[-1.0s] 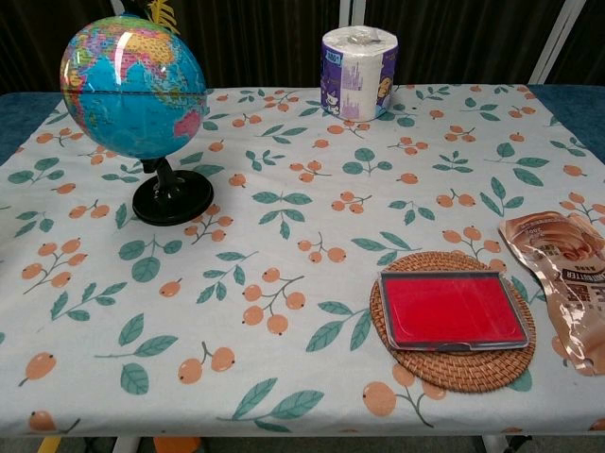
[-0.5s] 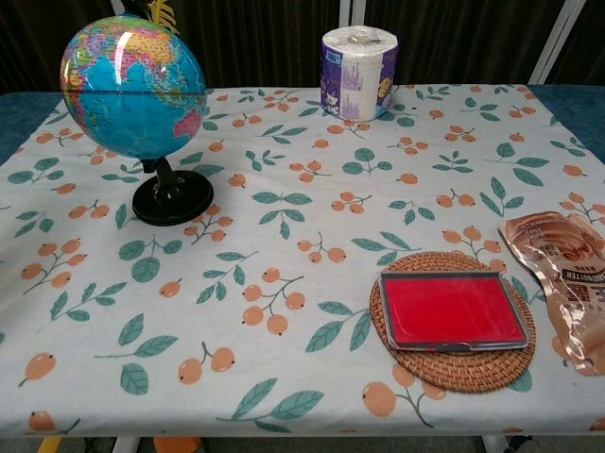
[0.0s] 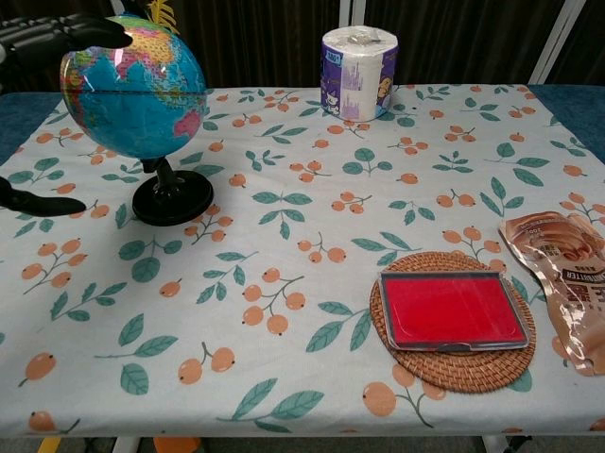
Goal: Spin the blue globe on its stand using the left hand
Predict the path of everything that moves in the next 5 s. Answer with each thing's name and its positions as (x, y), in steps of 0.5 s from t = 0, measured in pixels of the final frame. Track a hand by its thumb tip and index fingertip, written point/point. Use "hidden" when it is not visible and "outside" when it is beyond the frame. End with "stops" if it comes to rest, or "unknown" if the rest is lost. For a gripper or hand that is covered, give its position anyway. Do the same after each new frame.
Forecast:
left robot hand: (84, 207)/(130, 41) (89, 215)/(136, 59) (31, 223)/(46, 62) (17, 207)/(30, 36) (64, 197)/(100, 34) (72, 202)/(112, 51) (50, 203)/(84, 55) outside (78, 198)/(119, 43) (59, 197)/(91, 48) outside

